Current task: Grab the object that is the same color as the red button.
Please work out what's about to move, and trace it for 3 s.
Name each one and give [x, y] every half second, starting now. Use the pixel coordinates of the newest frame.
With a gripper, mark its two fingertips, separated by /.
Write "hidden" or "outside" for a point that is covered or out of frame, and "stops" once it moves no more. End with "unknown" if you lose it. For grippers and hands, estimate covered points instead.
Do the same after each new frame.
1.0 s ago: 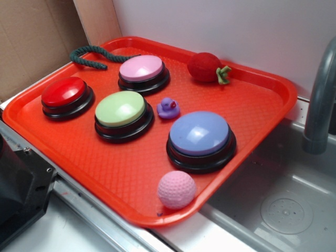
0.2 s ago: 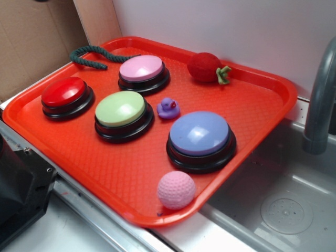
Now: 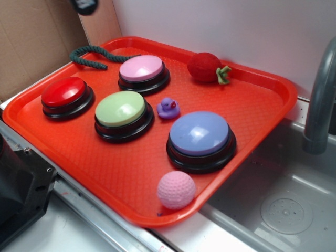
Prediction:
red plush vegetable with green stem: [208, 68] [208, 68] [208, 68] [207, 68] [207, 69] [201, 63] [172, 36]
robot's right gripper: outside/[97, 14] [169, 22]/[186, 48] [188, 40]/[209, 63] [186, 45]/[207, 68] [193, 58]/[215, 77] [197, 72]/[215, 83] [171, 46]/[187, 59]

